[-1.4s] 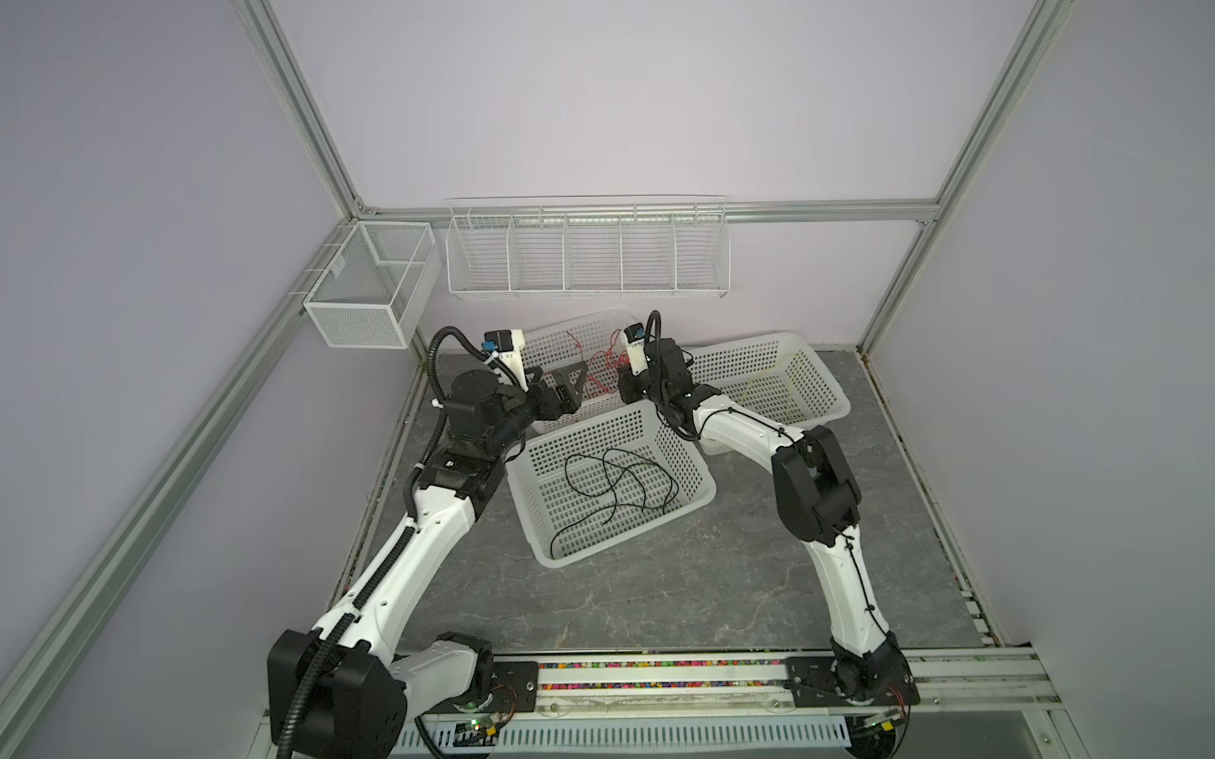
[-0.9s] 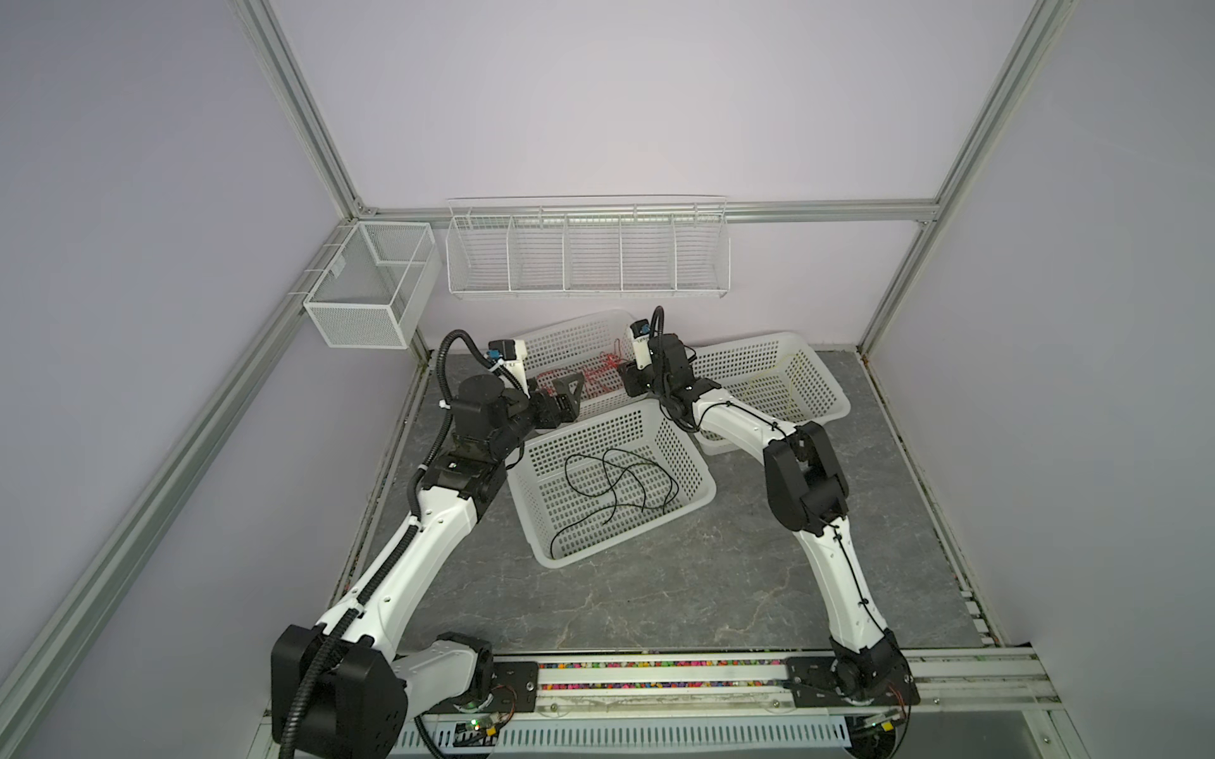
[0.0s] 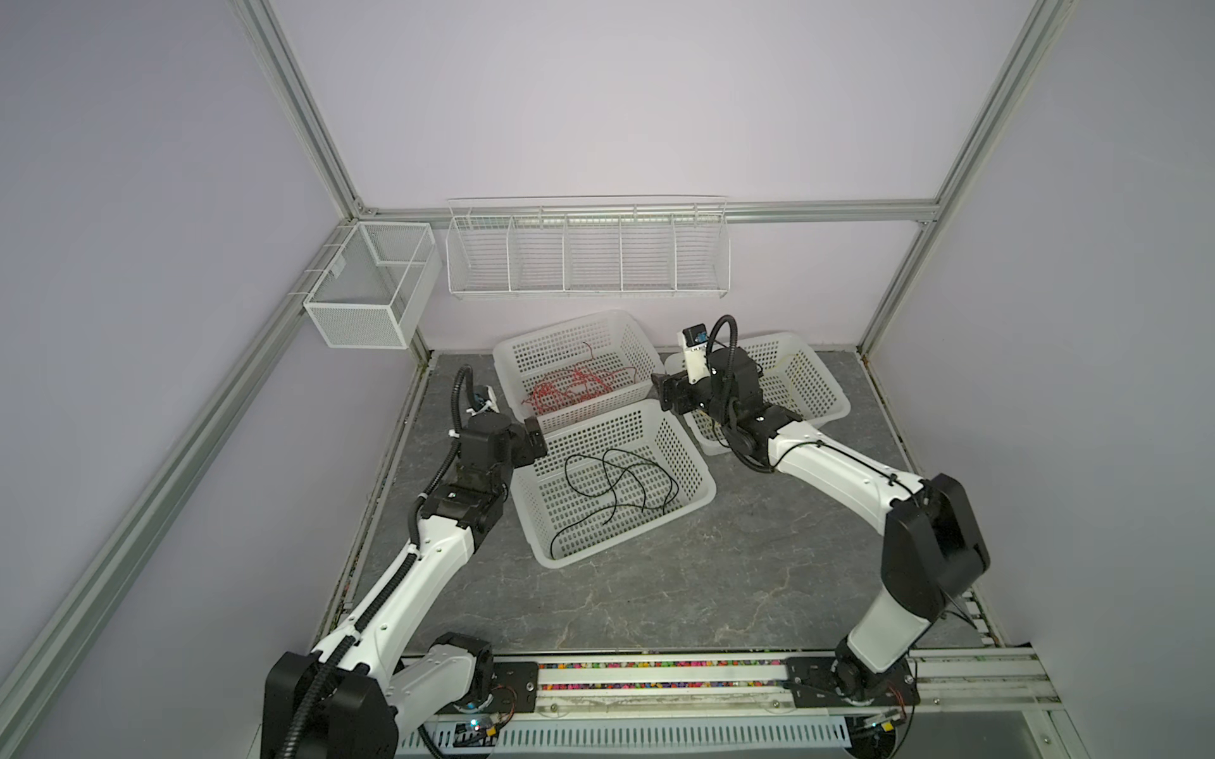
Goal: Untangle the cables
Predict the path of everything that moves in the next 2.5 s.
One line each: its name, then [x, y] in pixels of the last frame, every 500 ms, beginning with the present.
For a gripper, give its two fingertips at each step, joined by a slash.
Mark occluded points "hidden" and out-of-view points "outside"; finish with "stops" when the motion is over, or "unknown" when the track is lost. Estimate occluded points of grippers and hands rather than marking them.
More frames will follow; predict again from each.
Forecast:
left gripper: [530, 421]/[543, 436] [514, 438]/[528, 447] [505, 435]/[520, 444] [507, 431]/[522, 444] [500, 434]/[515, 446] [496, 429]/[513, 446]
right gripper: [659, 397]/[653, 378] [737, 448]/[738, 429] [797, 471]/[799, 452] [788, 483]/[792, 464] stops

